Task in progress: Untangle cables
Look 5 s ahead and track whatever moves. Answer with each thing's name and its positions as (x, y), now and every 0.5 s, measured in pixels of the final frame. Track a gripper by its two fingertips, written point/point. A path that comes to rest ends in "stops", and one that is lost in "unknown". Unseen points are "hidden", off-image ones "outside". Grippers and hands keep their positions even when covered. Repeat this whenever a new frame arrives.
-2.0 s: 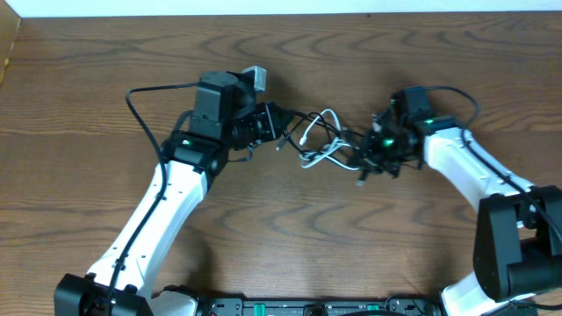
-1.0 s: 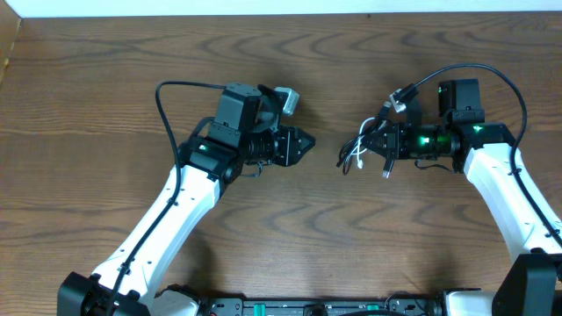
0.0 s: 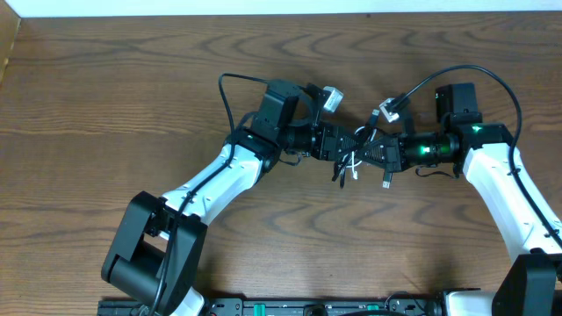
black cable: (362, 148) (351, 153) (343, 160) (333, 166) (330, 162) (337, 151) (338, 152) (333, 157) (338, 159) (350, 158) (346, 154)
white cable: (357, 148) (347, 155) (339, 159) (330, 163) (329, 161) (337, 154) (337, 154) (334, 156) (336, 157) (342, 157) (327, 154)
robot's left gripper: (351, 137)/(363, 143) (348, 147)/(349, 148) (340, 149)/(341, 149) (336, 153)/(337, 153) (335, 143)/(336, 143) (332, 143)/(334, 143) (332, 142)/(334, 143) (332, 142)/(333, 143) (307, 136)/(309, 137) (272, 151)/(273, 151) (252, 147)/(261, 147)
robot's right gripper: (357, 154)/(357, 154) (359, 156)/(359, 156) (384, 156)/(388, 157) (383, 158)/(403, 165) (355, 135)/(373, 137) (349, 140)/(358, 142) (357, 132)/(363, 132) (341, 151)/(342, 151) (386, 149)/(386, 149) (403, 141)/(403, 141) (405, 143)/(405, 143)

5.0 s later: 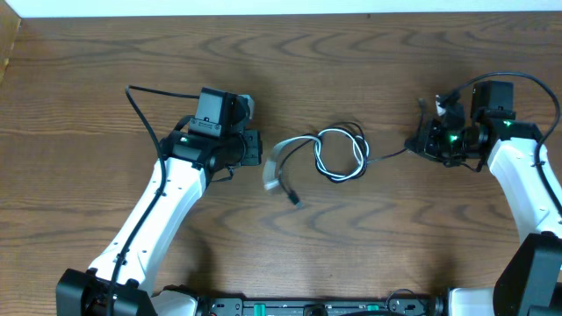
black cable: (346, 154) (347, 161) (354, 167) (354, 167) (356, 167) (360, 170) (361, 176) (340, 161) (338, 171) (352, 186) (357, 191)
white cable: (327, 154) (337, 160) (344, 164) (344, 164) (349, 164) (353, 167) (353, 170) (341, 152) (339, 169) (352, 183) (355, 186)
robot's left gripper: (252, 147)/(261, 147) (292, 149)/(317, 156) (309, 174)/(323, 176) (316, 168)/(328, 167) (319, 171)/(328, 171) (323, 168)/(331, 169) (328, 163)/(329, 163) (327, 147)/(329, 147) (325, 155)/(326, 155) (334, 180)/(335, 180) (315, 151)/(335, 155)
robot's right gripper: (405, 143)/(405, 143) (386, 146)/(386, 146) (389, 148)/(404, 156) (389, 148)/(407, 157) (389, 148)/(408, 157) (389, 148)/(409, 158) (386, 146)/(405, 154) (364, 133)/(379, 134) (356, 136)/(372, 137) (360, 139)/(377, 142) (358, 146)/(377, 150)

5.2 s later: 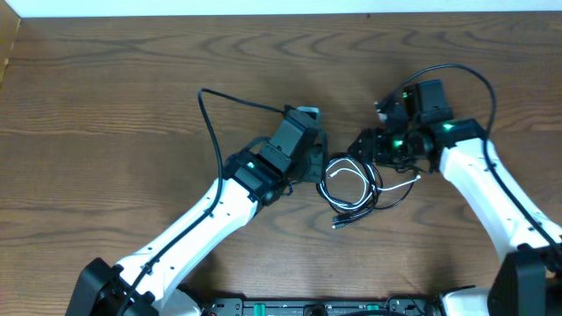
black cable: (356, 190) (356, 190) (356, 190) (354, 183) (334, 158) (308, 163) (301, 169) stops
white cable: (353, 185) (353, 185) (353, 185) (349, 180) (334, 147) (305, 159) (296, 167) stops
robot's left gripper: (304, 153)/(325, 156) (278, 148)/(297, 146) (279, 149)/(298, 147) (282, 151)/(301, 149) (305, 146)/(327, 148) (313, 142)/(333, 147) (305, 158)/(322, 161) (284, 162)/(300, 164) (270, 160)/(283, 162) (255, 170)/(268, 169) (251, 165)/(265, 164)
robot's right gripper: (348, 152)/(367, 155) (318, 177)/(329, 178) (318, 181)/(324, 182) (320, 176)/(320, 176) (335, 140)/(335, 140) (335, 143)/(335, 143) (342, 141)/(359, 143) (342, 137)/(372, 141) (343, 139)/(381, 144) (336, 139)/(374, 142) (331, 139)/(368, 140)

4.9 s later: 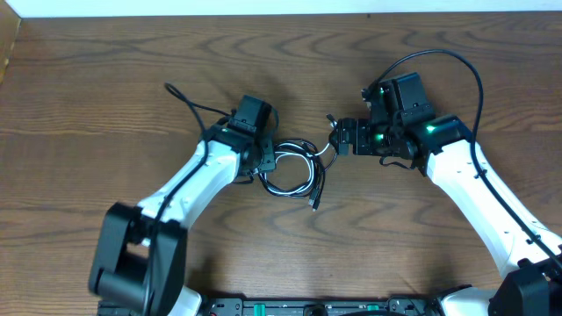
black cable: (301, 169) (300, 167) (303, 164) (313, 154) (323, 160) (341, 152) (347, 152) (350, 152) (351, 152) (354, 152) (357, 153)
white cable: (296, 167) (294, 166) (297, 162) (308, 154) (318, 160) (336, 154) (344, 153) (346, 153) (347, 153) (350, 154) (352, 156)
robot's left gripper: (251, 162)/(265, 161) (253, 169)/(263, 168) (266, 168)/(268, 168) (291, 136)/(292, 136) (306, 139)/(308, 140) (311, 128)/(312, 128) (279, 126)/(280, 126) (318, 142)/(324, 143) (327, 141)/(333, 141) (330, 133)/(337, 133) (345, 147)/(353, 147)
robot's right gripper: (331, 138)/(368, 140) (331, 139)/(368, 141) (331, 139)/(367, 141) (323, 139)/(346, 137) (326, 141)/(337, 141) (354, 158)/(354, 158) (376, 158)/(376, 158) (363, 158)/(363, 158) stops

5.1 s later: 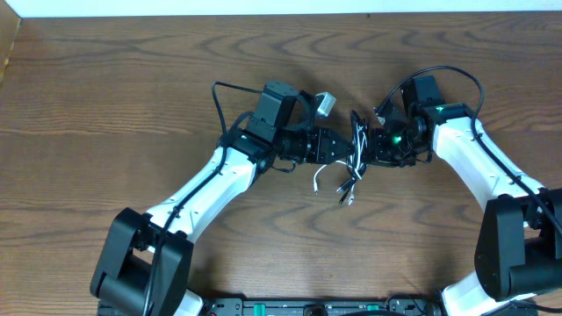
black cable: (357, 153) (351, 156) (322, 155) (307, 155) (308, 159) (310, 162) (318, 149) (320, 145) (321, 145) (326, 157) (324, 159)
white cable: (352, 156) (346, 162) (320, 160) (305, 158) (307, 160) (310, 162) (310, 147) (301, 143) (289, 144) (303, 165) (303, 170)
robot's left gripper: (346, 149)/(353, 150) (347, 160)/(349, 160) (319, 148)/(320, 148) (315, 145)/(316, 145) (314, 147)/(315, 147) (314, 147)/(315, 147) (274, 125)/(275, 124) (216, 132)/(217, 132) (215, 140)/(217, 140) (273, 161)/(282, 162) (289, 156)/(306, 159)
robot's right gripper: (363, 159)/(363, 159) (363, 159)/(363, 159) (350, 135)/(372, 138) (319, 133)/(336, 131) (317, 129)/(331, 129) (320, 137)/(324, 137) (361, 147)/(361, 147) (406, 151)/(406, 151) (416, 145)/(416, 145) (379, 145)/(379, 145) (369, 143)/(369, 143)

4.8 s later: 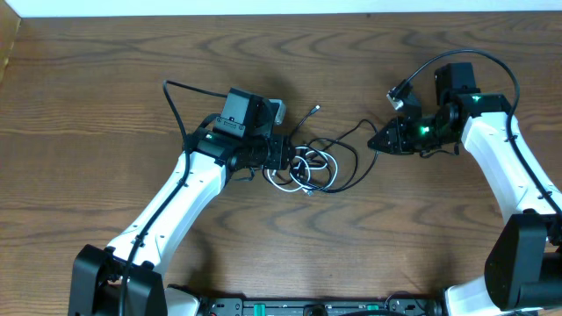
black cable: (325, 158) (324, 159) (322, 168) (326, 160) (335, 144) (327, 136) (338, 142) (365, 157) stops
white cable: (302, 169) (304, 171) (305, 173) (309, 165) (319, 149) (303, 135) (307, 140) (329, 156) (329, 158) (334, 161) (335, 150)
robot's left gripper: (278, 151)/(295, 153) (317, 176)/(332, 184) (325, 174)/(337, 181) (331, 174)/(332, 175) (323, 146)/(324, 147) (275, 120)/(277, 120) (243, 117)/(245, 117) (279, 132)/(280, 132) (327, 133)/(343, 134) (335, 148)/(346, 149) (341, 132)/(342, 132)
robot's right gripper: (370, 144)/(370, 144) (370, 144)/(370, 144) (371, 144)/(371, 144) (372, 144)/(372, 144) (397, 147)/(397, 147) (412, 155)/(412, 155) (463, 167)/(466, 168) (401, 142)/(426, 150) (396, 137)/(422, 146) (395, 138)/(423, 147) (373, 138)/(399, 142)

